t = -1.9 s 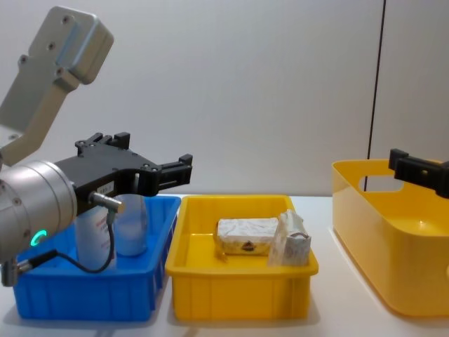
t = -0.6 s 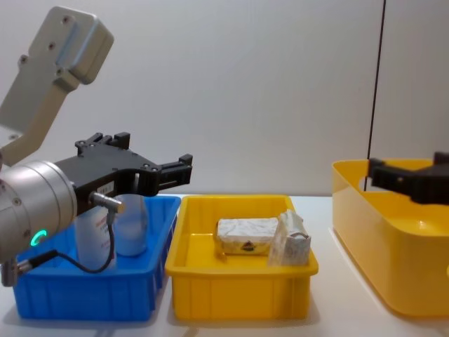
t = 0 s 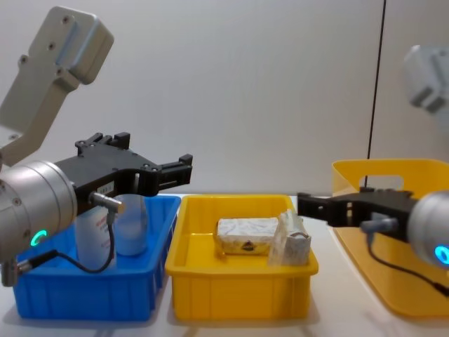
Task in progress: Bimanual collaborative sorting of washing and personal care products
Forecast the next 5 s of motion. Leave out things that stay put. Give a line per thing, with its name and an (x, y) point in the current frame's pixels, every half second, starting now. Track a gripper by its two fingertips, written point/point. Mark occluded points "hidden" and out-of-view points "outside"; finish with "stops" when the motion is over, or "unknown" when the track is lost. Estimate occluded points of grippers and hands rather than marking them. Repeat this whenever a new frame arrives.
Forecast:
white wrapped tissue pack: (288, 251) (288, 251) (288, 251) (284, 250) (277, 249) (269, 243) (269, 203) (298, 151) (371, 127) (413, 149) (417, 219)
right gripper: (301, 204)/(363, 197) (274, 220)/(313, 215) (253, 231)/(277, 226) (247, 233)/(268, 229) (251, 233)/(266, 230) (254, 228)/(263, 225) (254, 191)/(263, 188) (285, 142)/(294, 139) (353, 118)/(363, 115) (394, 138)/(404, 135) (397, 158)/(419, 156)

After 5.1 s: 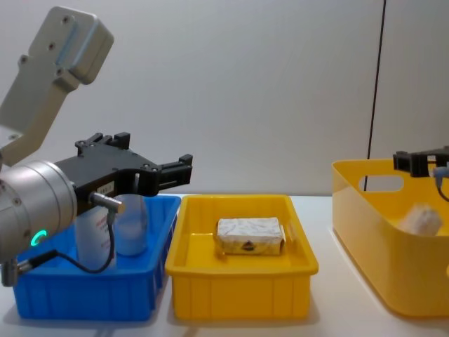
blue and white cleanser tube: (94, 222) (94, 222) (94, 222) (94, 222) (94, 222) (95, 221) (97, 220) (100, 217) (106, 181) (138, 139) (187, 110)
left gripper: (187, 168)/(123, 142) (187, 168)/(123, 142) (168, 171)/(104, 145) (130, 176)/(65, 155) (123, 184)/(63, 169) (122, 195)/(73, 183) (120, 203)/(84, 194) (116, 200)/(95, 195) (118, 165)/(104, 161) (151, 124)/(138, 121) (200, 95)/(188, 92)
right gripper: (396, 161)/(421, 160) (388, 156)/(412, 155) (385, 150)/(408, 150) stops

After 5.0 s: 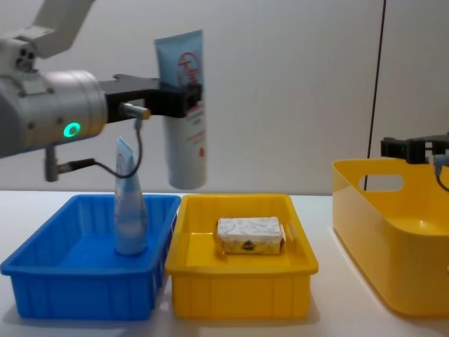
blue and white cleanser tube: (184, 110) (225, 113) (242, 115) (247, 116) (249, 117) (249, 117) (249, 117) (249, 117) (249, 116) (261, 108) (297, 97)
left gripper: (197, 95)/(185, 92) (240, 97)/(229, 94) (256, 98)/(245, 95) (262, 98)/(251, 95) (264, 98)/(252, 95) (264, 98)/(253, 95) (264, 98)/(253, 95) (264, 98)/(253, 95) (265, 98)/(252, 95) (273, 99)/(244, 94) (283, 101)/(231, 91)
right gripper: (384, 147)/(407, 147) (380, 148)/(408, 147) (360, 153)/(402, 146) (325, 161)/(380, 146) (288, 173)/(337, 151) (264, 179)/(311, 154) (245, 181)/(290, 157) (230, 180)/(271, 159) (222, 179)/(259, 161) (232, 170)/(266, 154) (265, 156)/(298, 145)

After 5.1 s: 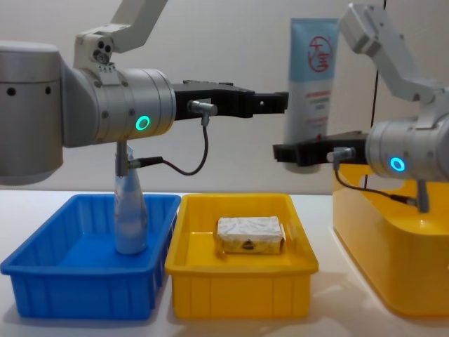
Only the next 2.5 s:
blue and white cleanser tube: (309, 95) (363, 102) (413, 123) (420, 161) (426, 200) (431, 230)
right gripper: (277, 153)/(309, 144) (330, 156)/(356, 151) (382, 171)/(406, 164) (389, 181)/(413, 173) (396, 191)/(421, 182) (401, 199)/(427, 190)

